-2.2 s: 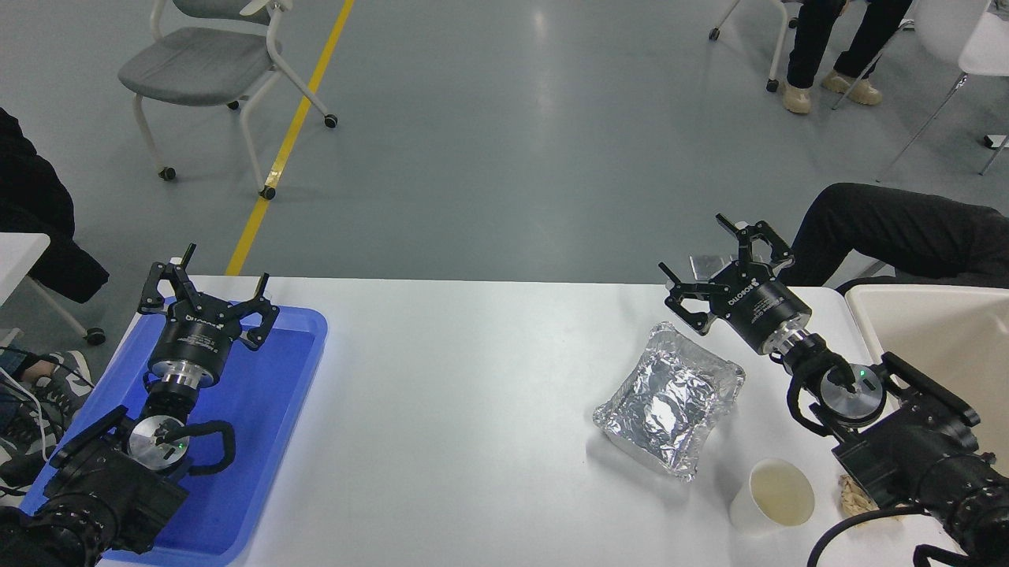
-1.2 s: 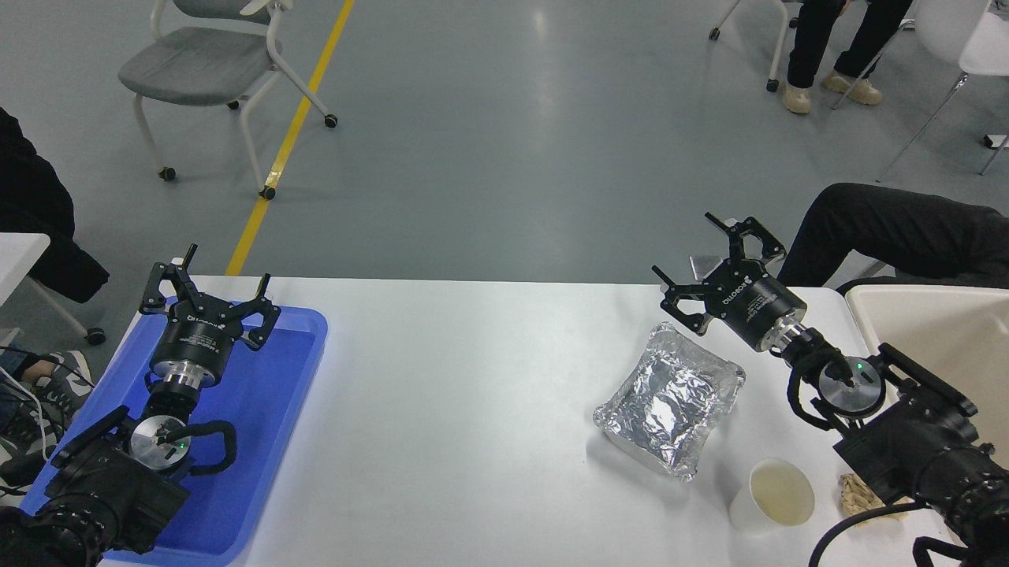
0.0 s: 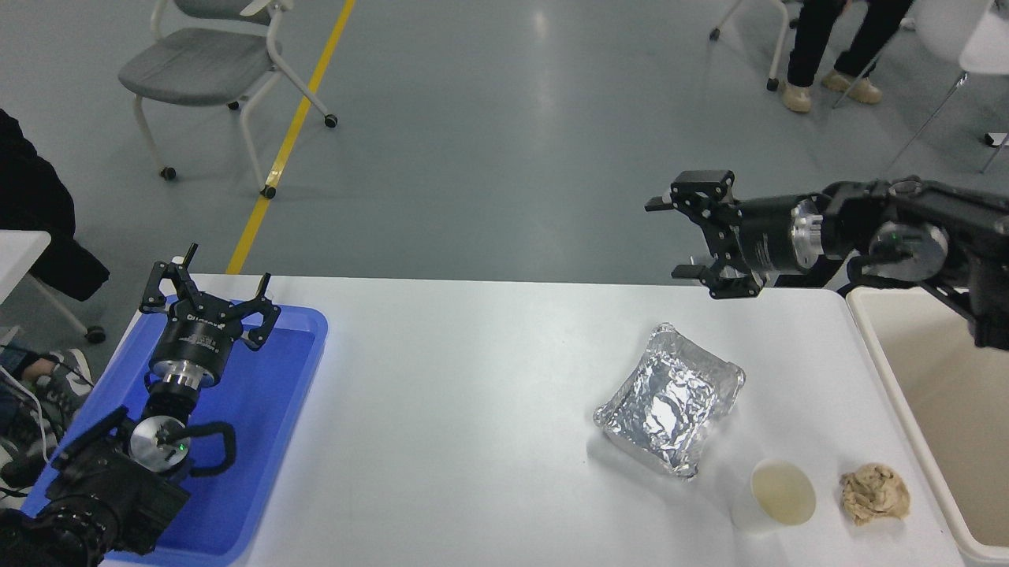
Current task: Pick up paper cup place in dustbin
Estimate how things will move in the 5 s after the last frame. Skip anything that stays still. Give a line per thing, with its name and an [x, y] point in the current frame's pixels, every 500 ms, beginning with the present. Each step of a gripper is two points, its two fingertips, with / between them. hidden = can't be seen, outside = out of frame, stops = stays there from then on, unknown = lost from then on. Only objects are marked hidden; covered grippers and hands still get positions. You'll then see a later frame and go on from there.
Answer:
robot's right gripper: [651, 220]/[680, 277] [681, 288]/[747, 310] [684, 338]/[764, 333] [720, 356]/[809, 346] [744, 367]/[840, 359] [768, 374]/[866, 368] [799, 405]/[894, 403] [783, 454]/[863, 457] [773, 492]/[846, 496] [779, 500]/[846, 504] [800, 507]/[800, 507]

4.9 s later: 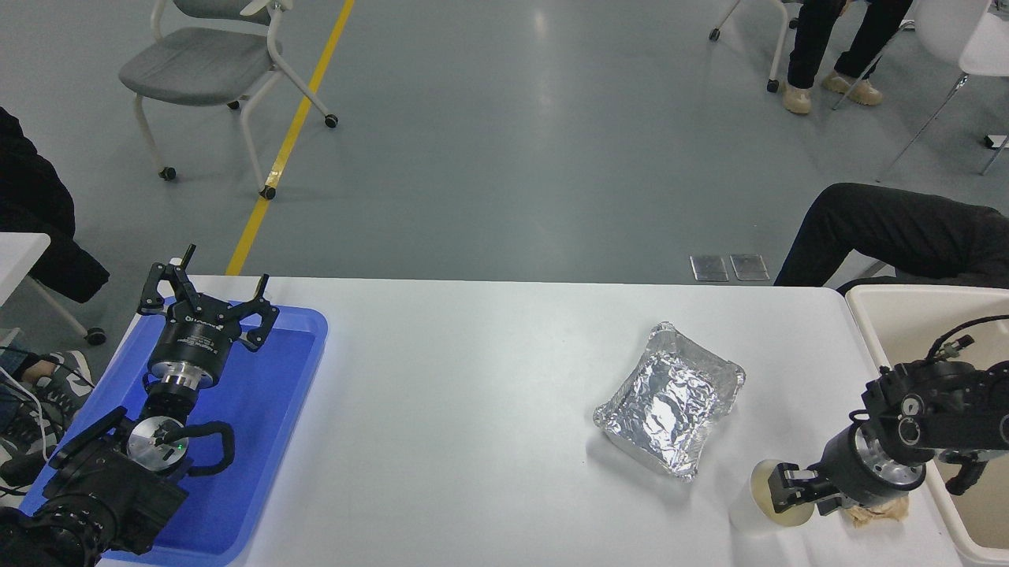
white paper cup: [772, 496] [776, 495] [786, 470] [816, 426] [854, 381] [880, 357] [964, 331] hidden hidden [979, 379] [966, 400]
robot's right gripper: [801, 507]/[801, 507] [801, 501]/[801, 501] [801, 486]/[801, 486] [847, 427]/[847, 427] [891, 376]/[891, 376] [912, 361]/[912, 361] outside outside outside outside [968, 400]/outside

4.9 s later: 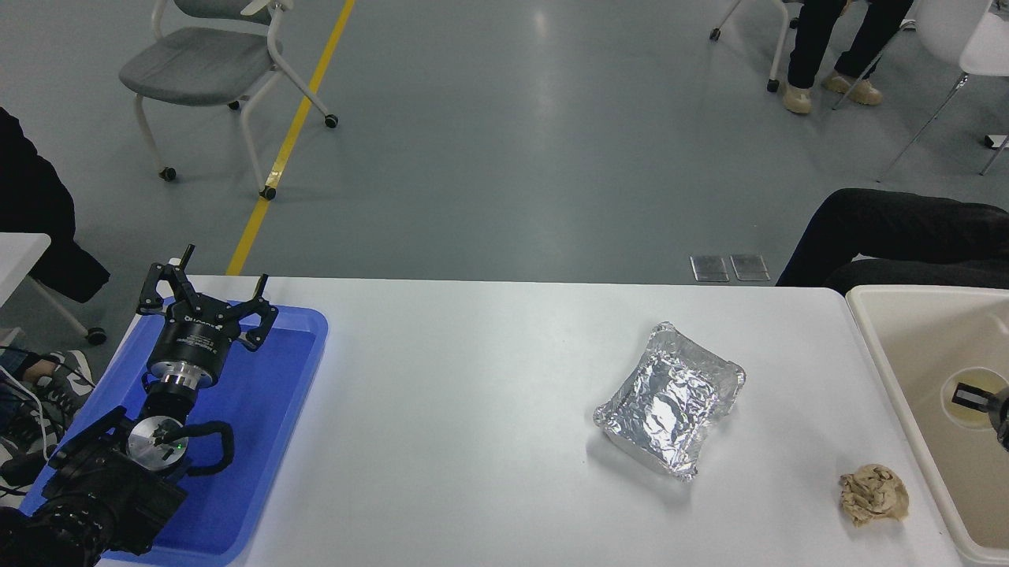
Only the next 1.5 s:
robot's right gripper: [974, 399]/outside [947, 394]/outside [850, 348]/[920, 362] [792, 346]/[868, 341]

